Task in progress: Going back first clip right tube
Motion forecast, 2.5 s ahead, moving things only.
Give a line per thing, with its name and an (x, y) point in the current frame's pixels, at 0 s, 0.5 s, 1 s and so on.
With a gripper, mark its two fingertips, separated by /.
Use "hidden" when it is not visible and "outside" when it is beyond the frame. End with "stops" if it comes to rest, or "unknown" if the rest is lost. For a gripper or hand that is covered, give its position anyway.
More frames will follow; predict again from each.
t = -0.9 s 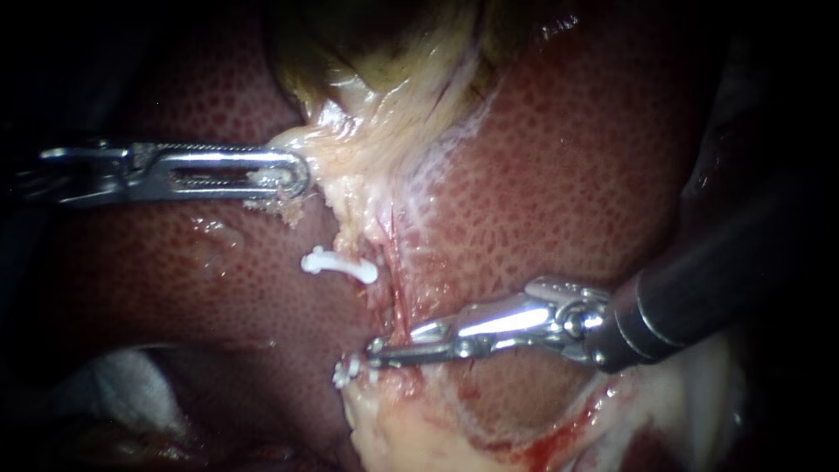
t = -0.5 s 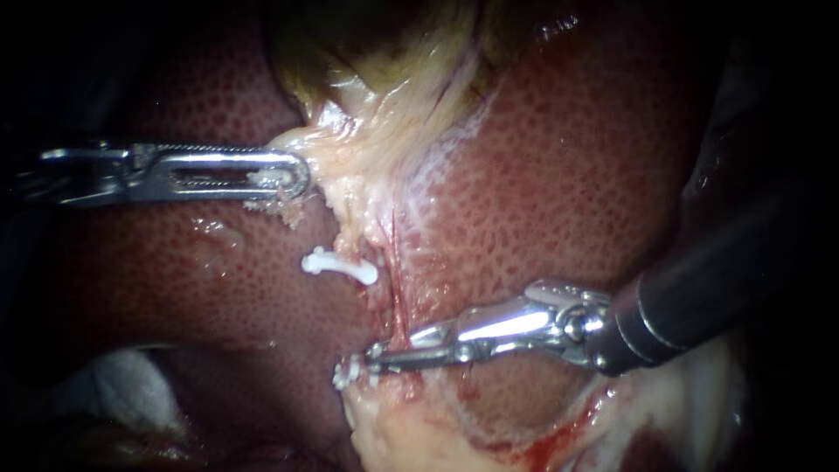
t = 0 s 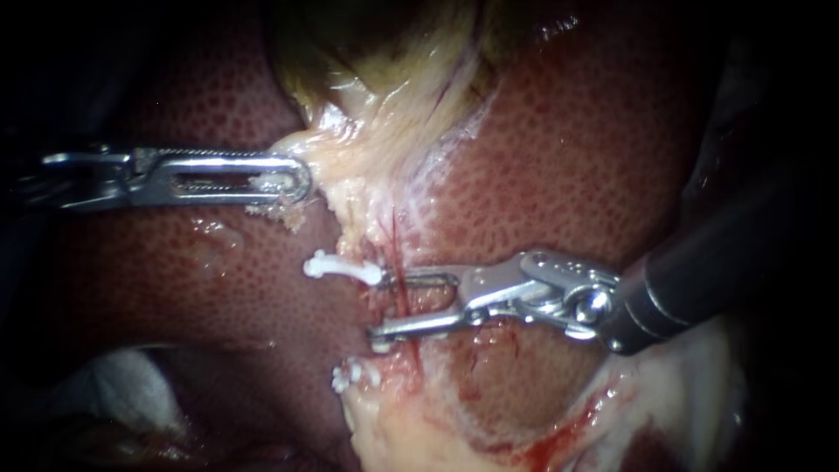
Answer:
white surgical clip: (406, 325) (408, 328) (409, 331) (414, 330) (422, 330) (428, 331)
white surgical clip: (343, 267) (345, 268) (347, 268) (357, 268) (384, 271) (396, 272)
left gripper: (307, 174)/(309, 182) (308, 175)/(311, 183) (310, 176)/(312, 184) (320, 177)/(323, 185) (367, 194)/(369, 202) (389, 201)/(390, 209)
right gripper: (384, 278)/(372, 337) (425, 264)/(421, 328) (467, 250)/(469, 320) (496, 240)/(502, 315) (502, 239)/(509, 313) (505, 235)/(512, 310)

